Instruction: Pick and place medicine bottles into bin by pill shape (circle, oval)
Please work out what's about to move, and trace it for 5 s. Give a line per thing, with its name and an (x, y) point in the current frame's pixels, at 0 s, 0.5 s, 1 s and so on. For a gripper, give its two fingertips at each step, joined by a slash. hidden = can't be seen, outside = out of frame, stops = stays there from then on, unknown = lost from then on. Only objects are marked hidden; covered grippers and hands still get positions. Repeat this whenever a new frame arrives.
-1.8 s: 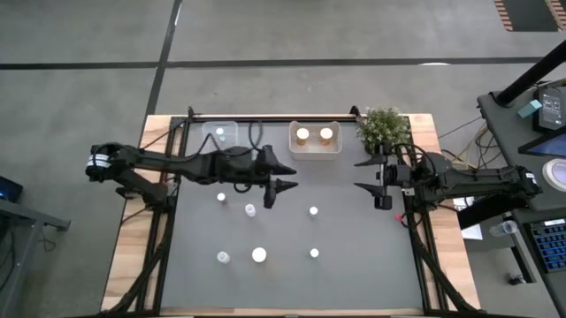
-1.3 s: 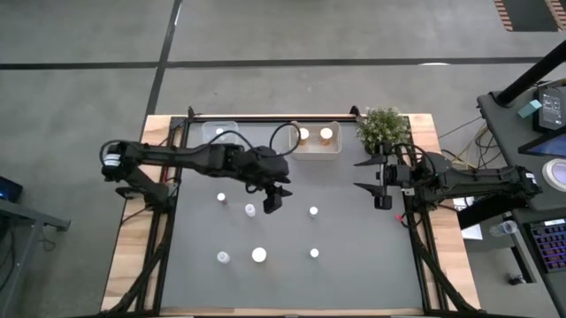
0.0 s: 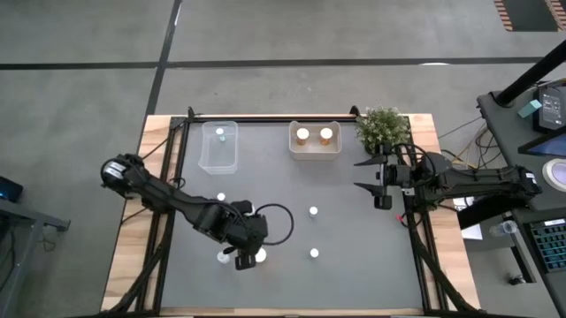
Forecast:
robot's left gripper: (258, 233)/(259, 245) (258, 248)/(261, 264) (257, 242)/(260, 263) (246, 260)/(251, 281) (253, 249)/(255, 271) (256, 248)/(258, 269) (258, 245)/(260, 266) (259, 244)/(262, 265) (260, 245)/(262, 264) (260, 248)/(262, 261) (264, 245)/(265, 258)
robot's right gripper: (353, 182)/(353, 166) (354, 181)/(354, 165) (357, 191)/(354, 175) stops

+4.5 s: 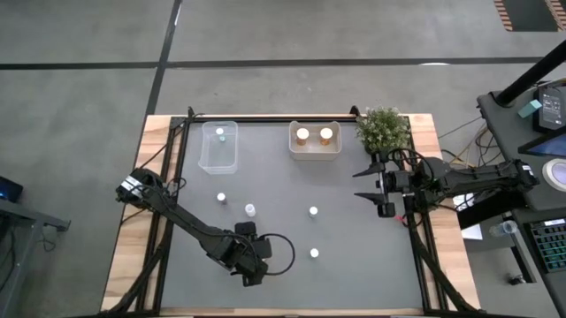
orange pill bottle with white cap: hidden hidden (275, 178) (283, 146) (294, 119) (307, 119) (314, 128) (313, 133) (310, 134) (301, 142) (290, 158)
robot's left gripper: (260, 248)/(262, 261) (264, 245)/(265, 258) (275, 186)/(273, 198) (281, 121)/(278, 133) (292, 110)/(291, 122) (303, 110)/(302, 123) (312, 119)/(311, 131) (309, 125)/(309, 136) (308, 125)/(307, 136) (297, 137)/(296, 147) (283, 157)/(281, 167)
robot's right gripper: (354, 193)/(352, 178) (354, 193)/(352, 178) (348, 178)/(350, 164) (352, 156)/(359, 144) (358, 143)/(367, 131) (358, 145)/(366, 132) (356, 147)/(364, 135) (357, 144)/(365, 132) (340, 137)/(347, 125) (327, 136)/(329, 124) (321, 142)/(322, 131)

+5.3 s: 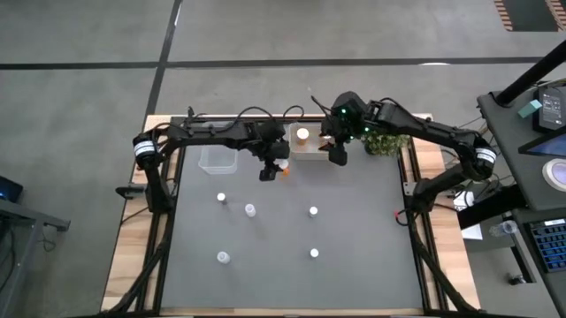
orange pill bottle with white cap: (284, 167) (280, 169) (280, 169) (280, 169) (279, 170) (279, 170) (279, 170) (284, 159) (307, 142) (312, 141) (312, 142)
robot's left gripper: (284, 159)/(282, 170) (282, 156)/(280, 168) (272, 143)/(271, 157) (260, 134)/(261, 150) stops
robot's right gripper: (319, 149)/(320, 137) (312, 154)/(312, 142) (294, 159)/(294, 148) (282, 164)/(282, 150) (279, 172)/(279, 157) (279, 175)/(279, 162) (279, 173)/(279, 163) (282, 163)/(282, 152) (310, 140)/(315, 131) stops

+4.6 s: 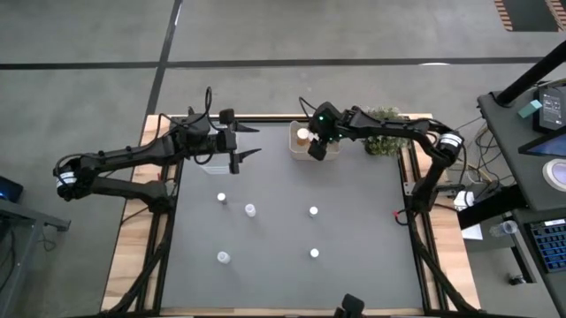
robot's left gripper: (259, 131)/(260, 147) (259, 131)/(260, 147) (259, 131)/(260, 147) (258, 131)/(261, 147) (264, 136)/(266, 151) (264, 173)/(263, 188) (249, 199)/(246, 212) (225, 193)/(223, 207) (224, 190)/(222, 204) (223, 193)/(222, 201) (226, 193)/(226, 199)
robot's right gripper: (311, 142)/(315, 133) (310, 143)/(315, 133) (310, 140)/(316, 129) (308, 144)/(312, 132) (313, 154)/(316, 141) (312, 160)/(315, 147) (312, 167)/(313, 153) stops

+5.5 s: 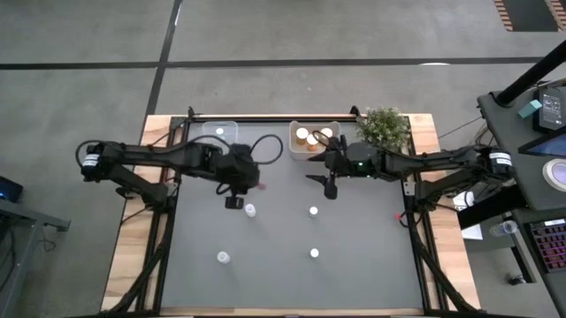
small pink pill bottle with white cap: (258, 185) (274, 178) (284, 174) (285, 173) (286, 170) (288, 165) stops
robot's left gripper: (256, 178)/(255, 185) (274, 173)/(273, 179) (282, 168)/(281, 174) (282, 167)/(281, 174) (282, 164)/(280, 173) (282, 159)/(282, 169) (287, 155)/(288, 165) (293, 157)/(295, 165) (294, 159)/(294, 163) stops
robot's right gripper: (306, 175)/(307, 161) (287, 181)/(287, 166) (284, 184)/(283, 170) (284, 179)/(284, 172) (285, 176)/(285, 170) (288, 168)/(289, 163) (288, 165)/(289, 159) (288, 165)/(289, 160) (288, 166)/(289, 160) (297, 166)/(300, 153) (289, 165)/(291, 153)

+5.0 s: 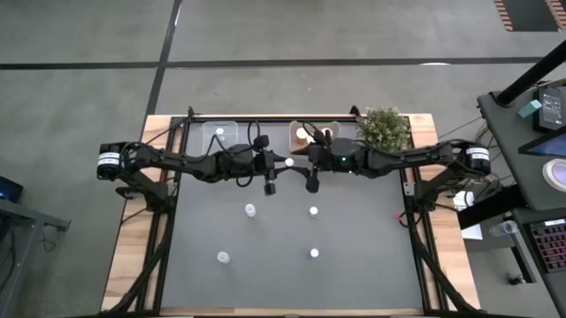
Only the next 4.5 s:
small pink pill bottle with white cap: (289, 164) (289, 164) (289, 163) (291, 162) (299, 148) stops
robot's left gripper: (290, 161)/(291, 165) (290, 161)/(291, 165) (290, 160)/(291, 165) (290, 159)/(291, 169) (287, 157)/(289, 167) (285, 151)/(287, 162) (285, 149)/(287, 159) (285, 149)/(287, 159) (285, 149)/(287, 159) (280, 164)/(281, 175)
robot's right gripper: (289, 165)/(291, 153) (287, 164)/(288, 155) (287, 163)/(288, 157) (288, 162)/(289, 157) (298, 144)/(300, 139) (298, 137)/(301, 134) (297, 140)/(301, 136) (298, 142)/(302, 137) (299, 137)/(304, 131) (306, 147)/(310, 139)

